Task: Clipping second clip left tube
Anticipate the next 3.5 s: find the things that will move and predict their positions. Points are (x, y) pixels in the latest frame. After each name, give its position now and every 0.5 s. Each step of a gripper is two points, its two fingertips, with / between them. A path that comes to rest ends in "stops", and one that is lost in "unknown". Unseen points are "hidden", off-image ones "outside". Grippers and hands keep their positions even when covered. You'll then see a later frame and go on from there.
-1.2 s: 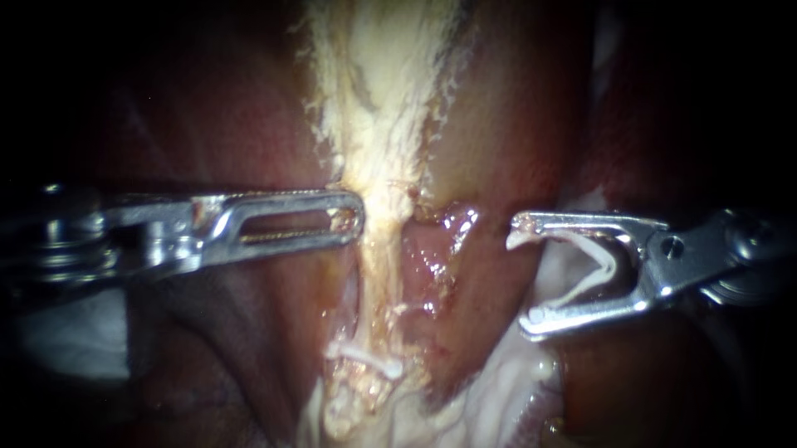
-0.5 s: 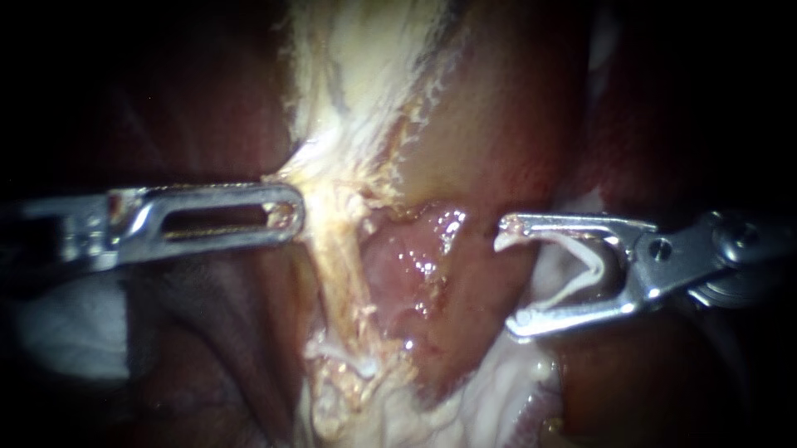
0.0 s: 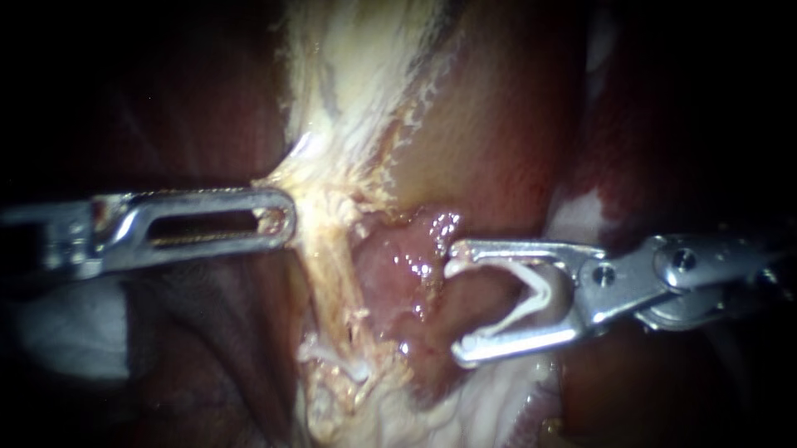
white open surgical clip: (506, 296) (440, 321) (391, 336) (367, 341) (364, 337) (348, 349) (333, 360) (321, 370)
pale tissue tube (cystic duct): (326, 289) (325, 289) (324, 290) (314, 292) (319, 297) stops
white closed surgical clip: (335, 358) (334, 358) (331, 358) (324, 360) (327, 357) (322, 360) (317, 363) (313, 366)
left gripper: (295, 218)/(290, 210) (295, 219)/(290, 211) (295, 220)/(290, 213) (296, 227)/(291, 219) (300, 235)/(295, 228) stops
right gripper: (451, 250)/(456, 356) (390, 278)/(390, 377) (344, 297)/(342, 389) (319, 305)/(319, 392) (319, 300)/(316, 386) (303, 312)/(302, 398) (287, 325)/(288, 411) (274, 335)/(276, 421)

